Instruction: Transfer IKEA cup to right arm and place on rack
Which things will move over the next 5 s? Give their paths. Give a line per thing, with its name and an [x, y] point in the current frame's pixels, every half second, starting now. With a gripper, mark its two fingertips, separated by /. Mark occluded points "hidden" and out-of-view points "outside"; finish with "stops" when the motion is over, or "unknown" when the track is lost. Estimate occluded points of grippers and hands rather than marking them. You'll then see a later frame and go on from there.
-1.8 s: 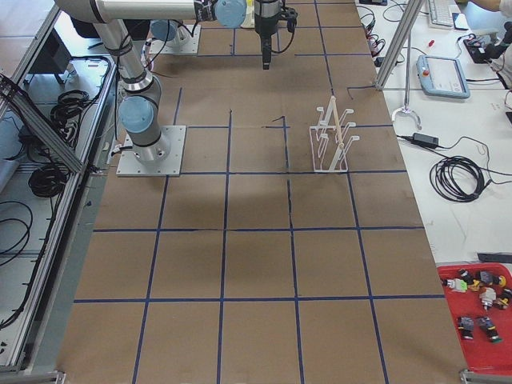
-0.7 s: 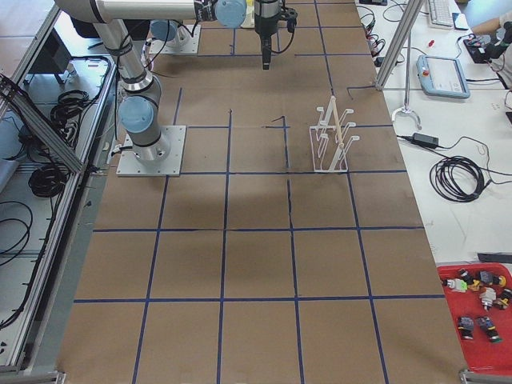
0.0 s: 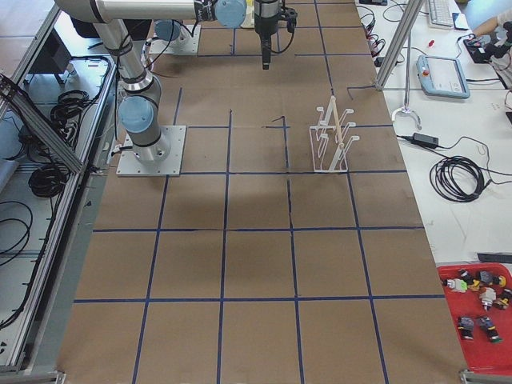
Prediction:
robot's left gripper: outside outside outside outside/[273, 7] [273, 9]/[273, 17] [273, 12]/[273, 21] [273, 15]/[273, 21] [272, 16]/[272, 17] [271, 3]/[271, 4] outside outside
robot's right gripper: [265, 53]/[266, 69] [265, 52]/[266, 68] [265, 52]/[265, 67] [266, 53]/[266, 69] [267, 53]/[267, 69] [278, 53]/[279, 69] [290, 54]/[287, 72] [296, 44]/[287, 65] [301, 23]/[290, 46] [303, 3]/[294, 27] [301, 3]/[292, 26]

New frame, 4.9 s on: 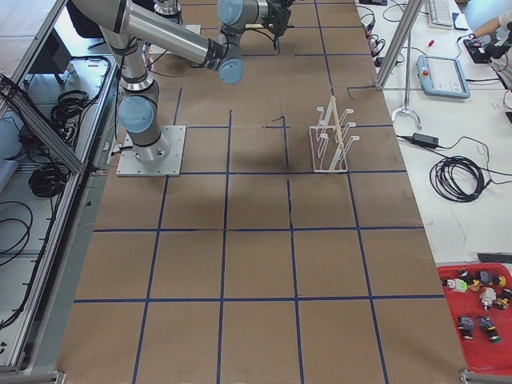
light blue cup: hidden [306, 1] [302, 4] [293, 11] [285, 18] [284, 20] [284, 23] stops
robot's left gripper: outside outside outside [289, 13]/[289, 13] [278, 22]/[278, 22] stops
robot's right gripper: [302, 2]/[293, 25] [304, 14]/[294, 35] [305, 27]/[293, 47] [303, 27]/[289, 45] [300, 29]/[285, 45] [297, 30]/[281, 45] [295, 26]/[280, 41] [293, 25]/[278, 40] [291, 23]/[276, 38] [292, 21]/[277, 36] [292, 23]/[281, 34]

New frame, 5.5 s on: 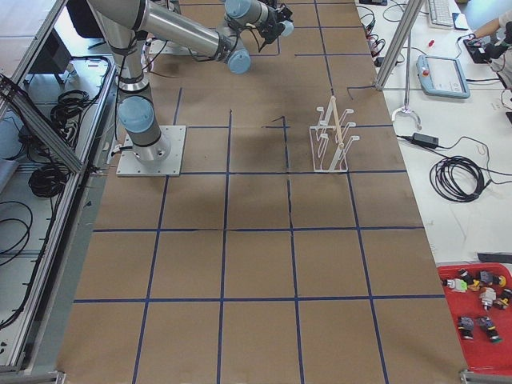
light blue cup: [285, 27] [286, 27] [301, 30] [316, 32] [331, 49] [341, 65] [351, 82] [356, 93] [355, 97] [354, 102] [353, 105]
robot's left gripper: [277, 22]/[276, 22] [281, 19]/[274, 21] [288, 9]/[275, 11] outside/[286, 2] outside outside outside outside outside outside outside
robot's right gripper: [292, 22]/[281, 34] [292, 23]/[281, 34] [298, 22]/[287, 34] [322, 25]/[313, 41] [337, 44]/[332, 61] [351, 58]/[350, 75] [359, 74]/[361, 90] [361, 90]/[363, 105] [361, 95]/[363, 109] [358, 95]/[360, 109] [356, 98]/[358, 112]

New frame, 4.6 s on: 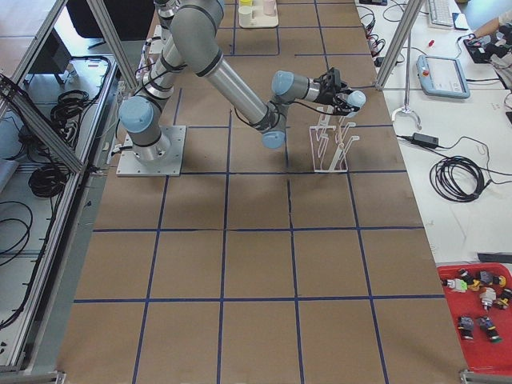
light blue cup: [354, 103] [352, 105] [349, 117] stops
cream white cup: [246, 15] [246, 15] [246, 15] [246, 15] [246, 15] [246, 15] hidden hidden hidden hidden [317, 1]
robot's left gripper: outside outside outside/[244, 2] [247, 8]/[246, 16] [245, 13]/[244, 22] [246, 16]/[245, 21] [250, 12]/[250, 12] outside outside outside outside
robot's right gripper: [357, 95]/[359, 110] [356, 98]/[358, 112] [354, 95]/[357, 114] [357, 84]/[361, 103] [357, 62]/[362, 81] [343, 45]/[348, 64] [321, 40]/[322, 63] [302, 33]/[300, 58] [296, 34]/[290, 58] [297, 36]/[287, 58] [296, 37]/[285, 57]

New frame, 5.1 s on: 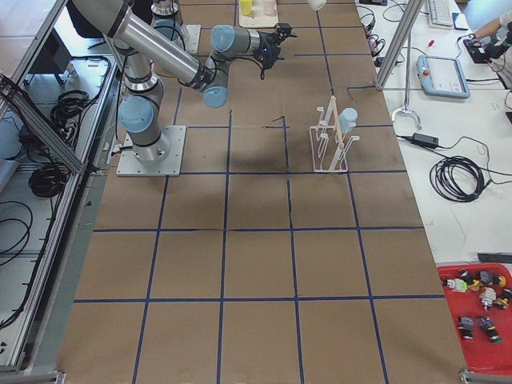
cream white cup: [317, 1] [306, 10] [294, 18] [291, 20] [289, 22] [287, 23] [286, 23] [286, 23] [286, 23] [286, 23] [300, 28]
robot's left gripper: outside [300, 12]/[299, 12] [285, 20]/[285, 20] [279, 23]/[279, 23] [279, 23]/[279, 23] [279, 23]/[279, 23] [279, 23]/[279, 23] [279, 22]/[279, 22] [280, 21]/[279, 21] [286, 17]/[272, 17] [293, 5]/[280, 6]
robot's right gripper: [296, 37]/[285, 57] [295, 38]/[282, 56] [293, 33]/[280, 50] [290, 26]/[277, 43] [289, 23]/[276, 41] [292, 21]/[279, 39] [296, 20]/[283, 37] [296, 23]/[286, 36] [295, 22]/[285, 34] [295, 22]/[286, 34] [306, 22]/[297, 35]

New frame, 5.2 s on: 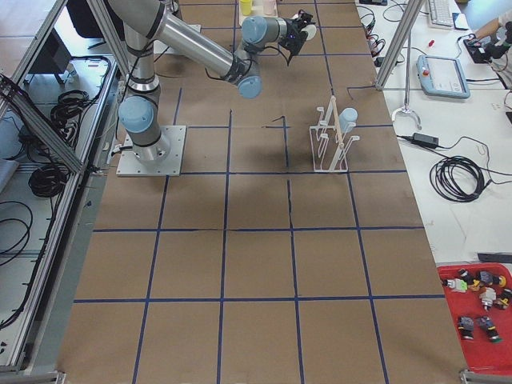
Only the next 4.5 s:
cream white cup: [307, 30] [316, 41] [334, 66] [353, 91] [367, 110] [367, 120] [365, 129] [359, 136] [354, 143] [352, 146]
robot's left gripper: [296, 0]/[286, 1] outside/[296, 1] outside outside stops
robot's right gripper: [315, 25]/[307, 40] [331, 43]/[327, 61] [344, 65]/[343, 83] [361, 85]/[364, 100] [374, 102]/[378, 116] [376, 114]/[380, 128] [370, 120]/[374, 134] [365, 125]/[368, 140] [365, 114]/[371, 133] [361, 90]/[368, 109]

